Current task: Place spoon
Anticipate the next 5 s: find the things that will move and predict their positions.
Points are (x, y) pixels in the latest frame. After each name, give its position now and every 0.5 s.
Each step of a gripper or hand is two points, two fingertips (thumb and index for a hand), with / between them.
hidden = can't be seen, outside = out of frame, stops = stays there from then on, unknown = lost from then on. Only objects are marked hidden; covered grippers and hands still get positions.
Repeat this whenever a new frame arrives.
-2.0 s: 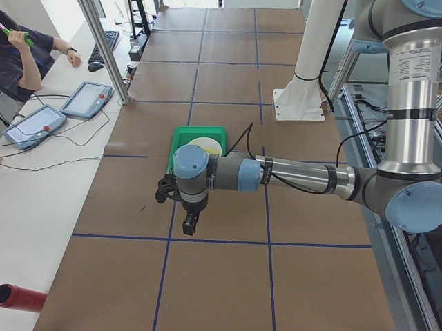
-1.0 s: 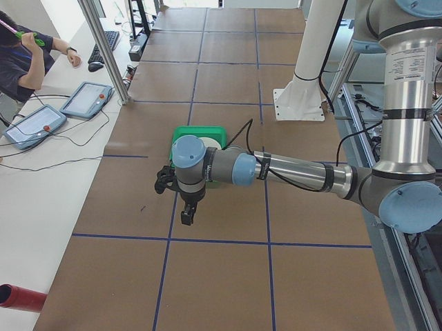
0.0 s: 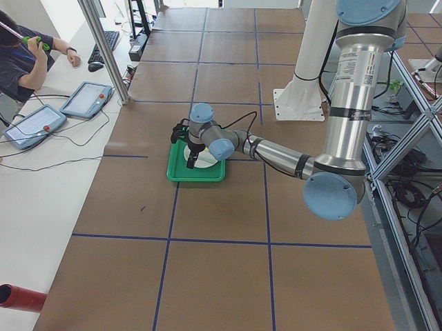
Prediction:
yellow plastic spoon: hidden hidden hidden (205, 149) (205, 149) (205, 149) (204, 148) (204, 148) (204, 148) (201, 145) (198, 142)
robot gripper: (189, 169)/(191, 166) (194, 164)/(196, 161) (198, 158)/(200, 155) (202, 154)/(204, 150) (202, 153)/(204, 150) (201, 152)/(203, 149) (200, 151)/(203, 149) (201, 151)/(203, 149) (202, 151)/(204, 149) (200, 148)/(201, 146) (198, 145)/(199, 143)

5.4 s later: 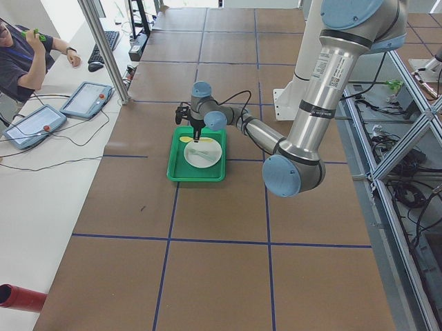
yellow plastic spoon: (195, 139) (198, 138) (202, 136) stops
robot gripper: (196, 142)/(197, 140) (199, 140)/(199, 138) (201, 138)/(202, 136) (201, 139)/(202, 136) (186, 157)/(187, 153) (171, 175)/(173, 171) (180, 202)/(182, 198) (194, 232)/(196, 227) (204, 252)/(204, 248) (201, 250)/(202, 246) (198, 248)/(199, 243)
hand on the left: (26, 33)/(38, 34) (24, 33)/(36, 33) (22, 32)/(34, 32) (20, 32)/(32, 32) (18, 31)/(29, 31) (16, 31)/(27, 31) (14, 31)/(25, 31) (12, 31)/(23, 32) (11, 31)/(22, 32) (13, 31)/(24, 31) (14, 31)/(26, 31)

